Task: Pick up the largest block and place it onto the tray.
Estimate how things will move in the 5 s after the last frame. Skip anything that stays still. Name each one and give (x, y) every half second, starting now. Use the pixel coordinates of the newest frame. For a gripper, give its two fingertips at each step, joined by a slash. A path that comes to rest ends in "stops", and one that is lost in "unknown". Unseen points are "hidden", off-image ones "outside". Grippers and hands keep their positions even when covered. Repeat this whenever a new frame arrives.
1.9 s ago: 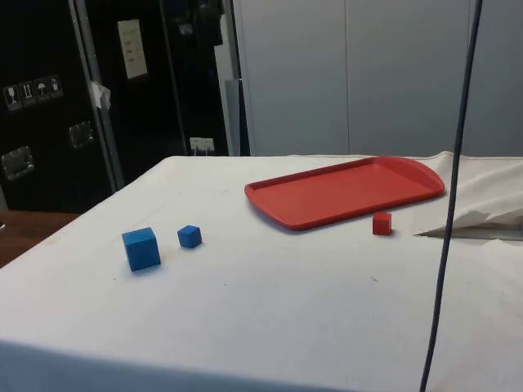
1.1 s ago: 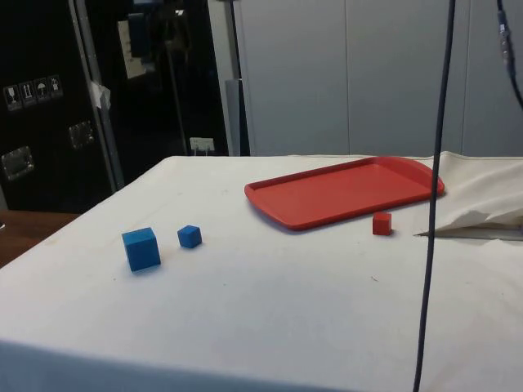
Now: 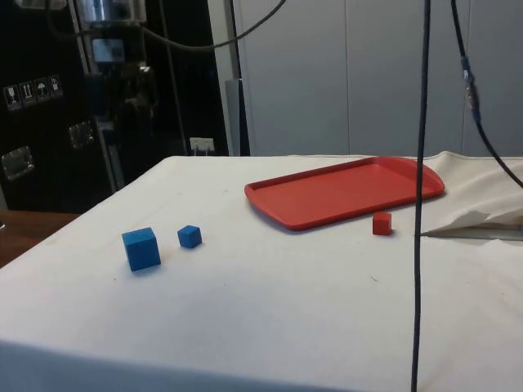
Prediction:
large blue cube: (141, 249) (141, 249) (141, 249) (141, 249) (141, 249) (141, 249) (141, 249) (142, 249) (143, 249) (141, 230) (139, 197)
black robot gripper: (111, 149)/(145, 134) (105, 172)/(140, 156) (102, 203)/(137, 185) (109, 223)/(145, 201) (113, 237)/(151, 213) (117, 244)/(157, 219) (118, 252)/(161, 226) (116, 258)/(158, 233) (123, 256)/(153, 233) (123, 237)/(149, 215) (120, 205)/(146, 182)

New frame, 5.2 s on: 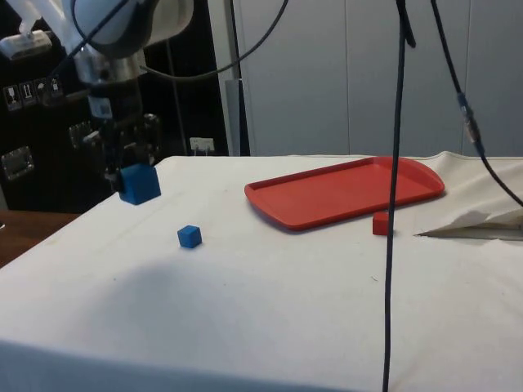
large blue cube: (138, 184) (160, 170) (183, 159) (209, 158) (234, 157) (259, 157) (278, 160) (298, 161) (320, 164) (336, 167) (341, 170)
black robot gripper: (119, 191)/(145, 169) (142, 177)/(167, 156) (165, 166)/(189, 146) (192, 165)/(214, 145) (218, 164)/(239, 144) (243, 163)/(263, 144) (264, 166)/(282, 147) (285, 168)/(302, 148) (308, 170)/(323, 151) (323, 173)/(338, 154) (328, 176)/(343, 157)

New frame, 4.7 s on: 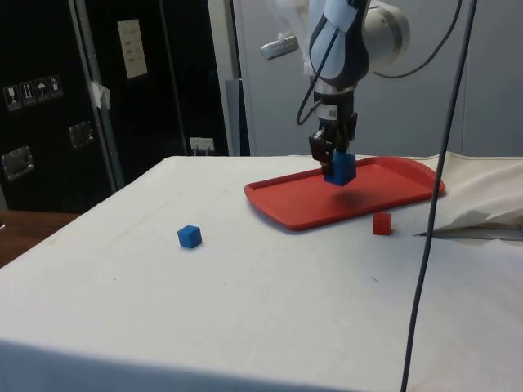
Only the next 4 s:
large blue cube: (339, 168) (342, 171) (340, 176) (338, 181) stops
black robot gripper: (327, 174)/(342, 155) (328, 177)/(344, 158) (327, 183)/(342, 163) (323, 183)/(344, 162) (320, 180)/(345, 160) (315, 174)/(341, 155) (303, 165)/(329, 147) (287, 157)/(313, 140) (272, 154)/(298, 136)

